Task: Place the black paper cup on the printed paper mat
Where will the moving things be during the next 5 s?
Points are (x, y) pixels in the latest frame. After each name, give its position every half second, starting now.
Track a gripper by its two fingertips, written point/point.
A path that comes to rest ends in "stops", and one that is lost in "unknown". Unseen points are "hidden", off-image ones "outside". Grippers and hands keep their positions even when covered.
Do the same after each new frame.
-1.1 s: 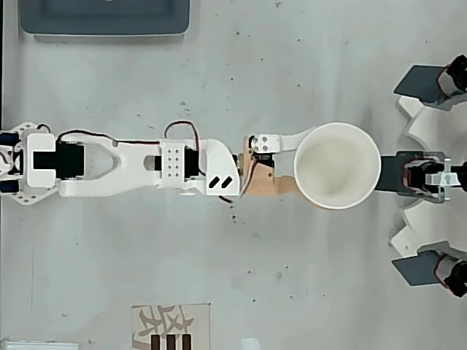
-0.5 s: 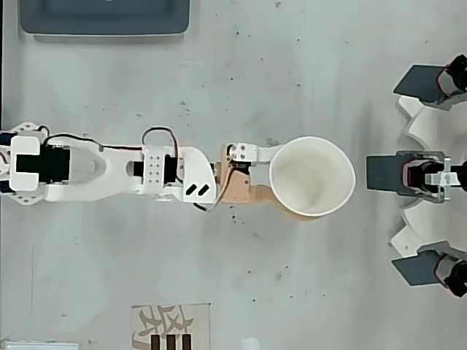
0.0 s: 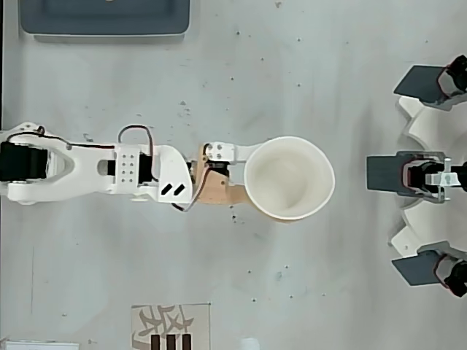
black paper cup with white interior: (290, 178) (251, 179) (220, 197) (199, 233) (171, 290) (144, 328) (143, 343) (155, 347) (166, 349) stops
gripper: (289, 182)/(290, 180) (255, 180)/(255, 178) (226, 194)/(226, 191) (203, 236)/(205, 228) (175, 285)/(180, 277) (149, 327)/(154, 323) outside outside outside outside outside

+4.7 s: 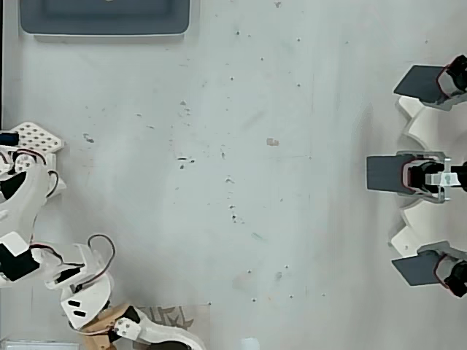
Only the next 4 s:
gripper: outside outside outside/(137, 332) (143, 315)/(151, 306) (188, 241)/(189, 237) (221, 206)/(221, 202) (262, 180)/(262, 175) (305, 178)/(305, 173) (320, 179)/(321, 174)

